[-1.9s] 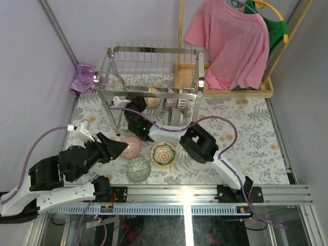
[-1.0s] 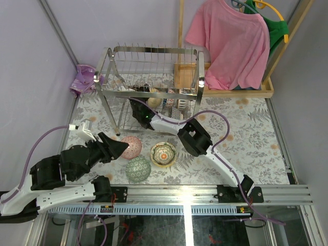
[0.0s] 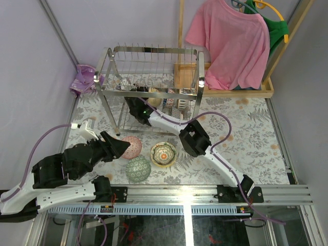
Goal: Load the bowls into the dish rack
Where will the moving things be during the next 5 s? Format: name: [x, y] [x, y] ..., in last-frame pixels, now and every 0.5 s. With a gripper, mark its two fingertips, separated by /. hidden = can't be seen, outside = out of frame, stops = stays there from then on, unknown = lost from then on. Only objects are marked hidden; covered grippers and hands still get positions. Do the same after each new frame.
brown patterned bowl: [141, 92] hidden hidden hidden [165, 113] [165, 113] [165, 114] [165, 115] [163, 115] [162, 116] [161, 117]
robot's right gripper: [145, 87]/[146, 87] [145, 94]/[145, 94] [140, 108]/[140, 108] [155, 109]/[155, 109] [167, 109]/[167, 109] [170, 107]/[170, 107] [165, 108]/[165, 108] [167, 111]/[168, 109] [164, 116]/[167, 112] [157, 122]/[166, 112] [155, 125]/[167, 115]

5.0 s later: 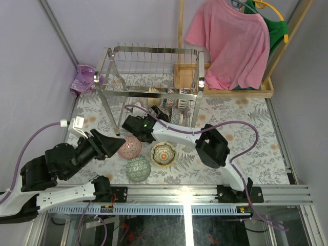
robot's left gripper: [120, 142]/[126, 141] [121, 140]/[128, 139] [123, 138]/[134, 136] [113, 133]/[131, 128] [106, 135]/[124, 130] [106, 137]/[124, 132] [106, 136]/[124, 130] [108, 132]/[121, 127] [101, 125]/[116, 118] [107, 118]/[120, 114] [113, 114]/[116, 113]
robot's right gripper: [155, 125]/[167, 116] [154, 128]/[170, 118] [173, 144]/[192, 135] [193, 135]/[212, 130] [185, 128]/[200, 123] [193, 122]/[200, 121] [205, 121]/[205, 121] [210, 122]/[221, 122] [198, 124]/[212, 123] [191, 127]/[205, 124] [190, 118]/[201, 116]

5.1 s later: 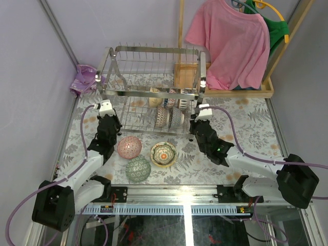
two-tier metal dish rack: [153, 91] [169, 93] [188, 93] [207, 94] [219, 94] [226, 97] [229, 97] stops
brown patterned bowl: [162, 117] [174, 120] [188, 120] [203, 121] [211, 121] [216, 124] stops
cream bowl: [156, 97] [168, 100] [182, 100] [196, 101] [204, 102] [207, 105] stops
blue and red patterned bowl: [170, 98] [182, 101] [195, 101] [209, 101] [217, 102] [221, 103] stops
black and white striped bowl: [183, 99] [195, 101] [209, 102] [224, 102] [232, 102] [236, 103] stops
grey-blue patterned bowl: [177, 118] [189, 120] [203, 121] [218, 121] [227, 122] [232, 123] [234, 123] stops
robot's left gripper: [114, 113]/[117, 113] [129, 117]/[132, 117] [147, 120]/[150, 120] [162, 122]/[165, 123] [171, 123]/[174, 124] [176, 129]/[180, 131] [181, 129]/[186, 132] [177, 123]/[184, 126] [160, 124]/[169, 127] [141, 141]/[160, 140] [130, 142]/[148, 138]
robot's right gripper: [193, 117]/[196, 116] [208, 120]/[213, 120] [228, 119]/[232, 120] [245, 121]/[249, 123] [254, 123]/[258, 125] [244, 123]/[255, 129] [230, 125]/[244, 131] [220, 127]/[234, 131] [207, 135]/[217, 136] [185, 154]/[195, 151] [171, 171]/[181, 167]

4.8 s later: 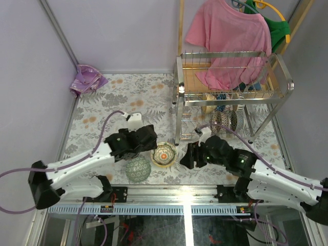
green patterned bowl: [138, 169] [138, 169] [138, 169] [137, 168] [136, 167] [136, 168] [134, 172] [148, 174] [168, 177] [188, 161] [200, 140]
robot's left gripper: [134, 144]/[153, 142] [125, 136]/[142, 132] [122, 136]/[138, 133] [121, 136]/[137, 133] [122, 137]/[138, 135] [122, 137]/[138, 135] [122, 137]/[138, 135] [123, 137]/[140, 135] [123, 136]/[139, 133] [123, 134]/[140, 131] [125, 134]/[143, 132]
robot's right gripper: [180, 162]/[189, 159] [151, 175]/[161, 171] [144, 181]/[154, 176] [146, 179]/[157, 174] [142, 174]/[154, 170] [143, 173]/[153, 172] [145, 171]/[148, 171] [149, 171]/[149, 171] [170, 173]/[170, 173] [205, 159]/[205, 159] [214, 135]/[214, 135]

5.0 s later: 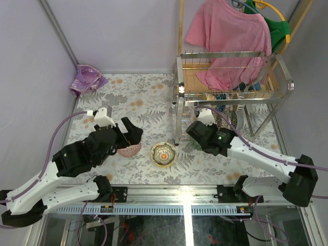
two-tier metal dish rack: [229, 96] [227, 95] [225, 94] [223, 94] [223, 94] [223, 94] [220, 95] [217, 96] [214, 97] [216, 99] [220, 102]
brown patterned bowl: [218, 122] [218, 120] [217, 118] hidden hidden hidden [208, 126] [207, 127] [206, 128] hidden hidden
blue and red patterned bowl: [222, 103] [222, 101] [221, 101] [221, 101] [220, 101] [220, 101] [219, 103] [217, 104] [216, 106] [217, 108] [218, 110]
black and white striped bowl: [238, 103] [237, 102] [237, 102] [236, 103] [236, 103] [236, 103] [233, 105] [230, 107] [228, 108] [230, 110] [232, 111]
grey-blue patterned bowl: [235, 121] [234, 120] [232, 120] hidden hidden hidden hidden hidden [218, 130] hidden hidden
robot's left gripper: [125, 134]/[143, 132] [126, 133]/[144, 130] [128, 132]/[147, 130] [130, 131]/[148, 129] [131, 131]/[149, 129] [131, 130]/[150, 129] [133, 130]/[152, 129] [133, 130]/[151, 129] [132, 130]/[150, 129] [136, 131]/[154, 130] [136, 131]/[155, 130]
robot's right gripper: [213, 134]/[213, 134] [208, 118]/[209, 118] [204, 111]/[205, 111] [200, 100]/[200, 100] [196, 93]/[196, 93] [200, 89]/[200, 89] [199, 91]/[199, 91] [196, 94]/[196, 94] [195, 99]/[196, 99] [196, 104]/[196, 104] [198, 116]/[199, 116]

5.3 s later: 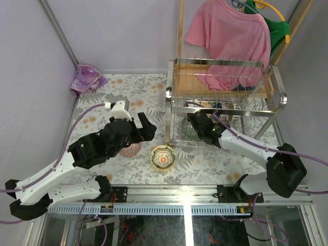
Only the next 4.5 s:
two-tier metal dish rack: [222, 104] [220, 102] [222, 104] [225, 106] [227, 106] [231, 107] [232, 107] [228, 105] [225, 104] [222, 104]
green patterned bowl: [191, 128] [194, 128] [190, 131] [184, 134] [186, 133] [191, 133] [195, 133] [197, 132] [198, 131] [187, 131]
robot's left gripper: [138, 130]/[156, 130] [142, 130]/[160, 130] [149, 132]/[167, 133] [152, 132]/[170, 133] [152, 132]/[170, 133] [152, 132]/[169, 134] stops
robot's right gripper: [202, 122]/[202, 122] [205, 121]/[205, 121] [206, 129]/[206, 128] [194, 130]/[194, 130] [195, 134]/[195, 134] [202, 139]/[202, 139] [212, 132]/[212, 132] [213, 129]/[213, 129] [210, 132]/[210, 132] [191, 131]/[191, 131]

